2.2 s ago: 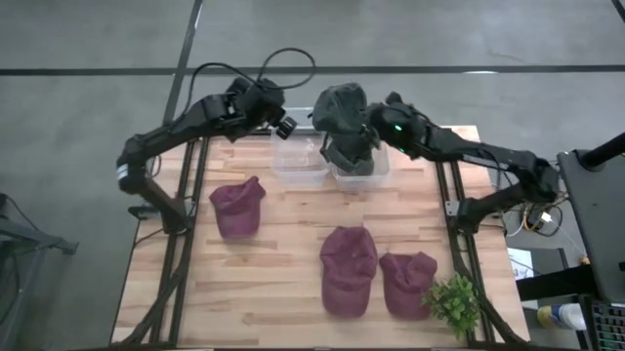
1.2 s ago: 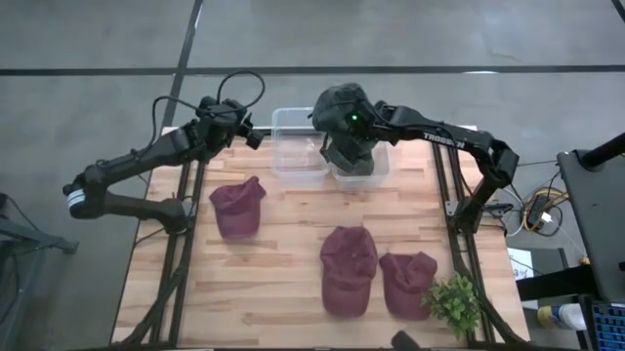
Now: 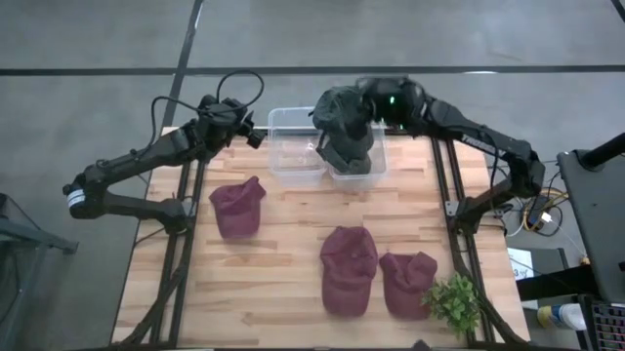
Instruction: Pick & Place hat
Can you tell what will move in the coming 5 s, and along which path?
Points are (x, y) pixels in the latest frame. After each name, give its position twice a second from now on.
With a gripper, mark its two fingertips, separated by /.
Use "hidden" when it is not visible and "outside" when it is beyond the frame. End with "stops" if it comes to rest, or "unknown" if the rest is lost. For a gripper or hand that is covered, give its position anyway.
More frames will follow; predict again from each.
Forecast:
dark green cap: (342, 118) (342, 118) (342, 118) (344, 120) (347, 127) (350, 136) (353, 142) stops
robot's left gripper: (243, 105)/(251, 111) (247, 108)/(255, 114) (247, 111)/(255, 117) (247, 110)/(255, 117) (247, 110)/(255, 117) (247, 110)/(255, 117) (248, 109)/(256, 115) (250, 110)/(258, 116) (252, 111)/(260, 117) stops
robot's right gripper: (351, 100)/(351, 100) (324, 84)/(324, 84) (317, 101)/(317, 101) (334, 110)/(334, 110) (346, 123)/(346, 123) (352, 136)/(352, 136) (355, 157)/(355, 157) (349, 156)/(349, 156) (347, 159)/(347, 159) (348, 159)/(348, 159) (350, 165)/(350, 165)

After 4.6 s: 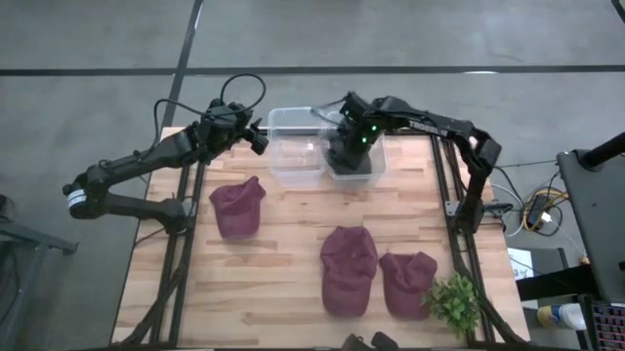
dark green cap: (353, 144) (353, 145) (353, 145) (353, 145) (353, 145) (355, 143) (357, 137) (361, 140) (363, 142) stops
robot's right gripper: (348, 163)/(348, 163) (350, 162)/(350, 162) (353, 156)/(353, 155) (351, 153)/(354, 148) (352, 155)/(355, 147) (353, 151)/(357, 141) (345, 140)/(350, 127) (342, 140)/(347, 127) (340, 138)/(344, 125) (341, 136)/(345, 124) (355, 141)/(360, 126)

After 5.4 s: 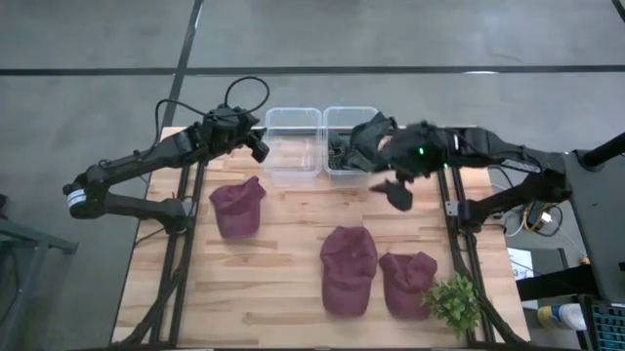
maroon cap: (408, 285) (408, 285) (408, 285) (408, 285) (408, 285) (408, 285) (408, 285) (409, 285) (410, 284) (409, 280) (407, 272)
robot's left gripper: (259, 121)/(266, 127) (266, 128)/(272, 135) (274, 144)/(280, 154) (276, 162)/(281, 171) (274, 163)/(279, 172) stops
robot's right gripper: (369, 188)/(371, 172) (385, 231)/(387, 216) (400, 259)/(402, 245) (402, 262)/(405, 248) (403, 266)/(408, 246) (399, 263)/(406, 243) (398, 270)/(407, 249) (391, 276)/(398, 255) (392, 275)/(401, 255) (391, 277)/(397, 263) (389, 263)/(390, 260)

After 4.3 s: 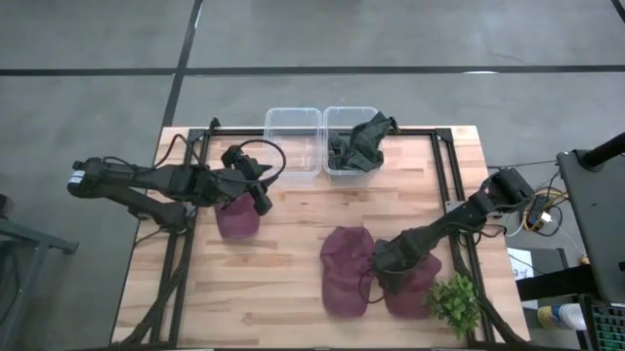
maroon cap: (410, 284) (408, 275) (405, 267) (388, 242) (359, 218) (332, 191) (319, 170) (313, 160) stops
robot's left gripper: (272, 167)/(277, 176) (271, 167)/(277, 176) (272, 167)/(277, 176) (276, 166)/(282, 174) (282, 169)/(287, 178) (282, 170)/(287, 179) (283, 154)/(288, 163) (288, 149)/(293, 159) (297, 145)/(303, 155) (303, 144)/(306, 150) (305, 147)/(305, 148)
robot's right gripper: (391, 279)/(399, 261) (392, 271)/(395, 265) (393, 251)/(393, 250) (389, 226)/(389, 226) (362, 208)/(362, 207) (328, 183)/(328, 182) (317, 160)/(317, 160) (312, 151)/(312, 151) (307, 154)/(307, 154) stops

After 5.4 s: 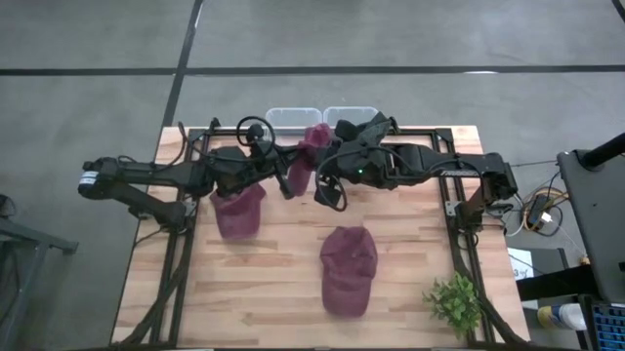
maroon cap: (309, 159) (303, 138) (299, 141) (295, 143) (293, 143) (293, 141) (295, 142) (296, 149) stops
robot's left gripper: (302, 143)/(302, 143) (294, 127)/(294, 127) (296, 112)/(296, 112) (293, 124)/(294, 124) (291, 128)/(293, 130) (284, 121)/(286, 123) (289, 126)/(290, 127) (288, 128)/(292, 131) (281, 120)/(290, 127) (264, 141)/(273, 150) (240, 173)/(249, 181)
robot's right gripper: (308, 163)/(311, 153) (321, 168)/(325, 153) (339, 168)/(343, 153) (344, 170)/(348, 155) (343, 172)/(348, 157) (343, 175)/(347, 160) (343, 177)/(347, 162) (343, 179)/(347, 163) (343, 179)/(347, 163) (347, 180)/(351, 164) (348, 186)/(351, 171)

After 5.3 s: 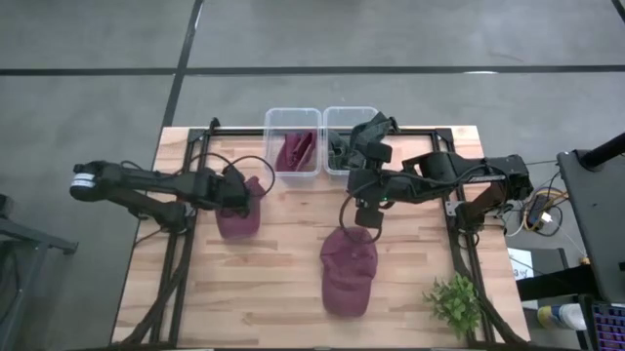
maroon cap: (237, 209) (237, 209) (238, 209) (242, 211) (243, 209) (231, 204) (229, 177) (264, 145) (291, 133) (300, 131) (297, 134)
robot's left gripper: (232, 187)/(240, 193) (239, 194)/(247, 201) (234, 197)/(242, 202) (239, 208)/(247, 211) (245, 209)/(245, 209) (238, 200)/(238, 201) (222, 174)/(222, 174) (261, 140)/(261, 140) (291, 124)/(291, 124) (297, 124)/(297, 124) (297, 127)/(297, 127)
robot's right gripper: (348, 190)/(351, 174) (348, 190)/(351, 174) (348, 190)/(351, 174) (348, 190)/(351, 174) (348, 190)/(351, 174) (348, 190)/(351, 174) (349, 190)/(352, 174) (352, 194)/(354, 179) (357, 197)/(359, 181) (373, 194)/(375, 179) (378, 195)/(380, 181)

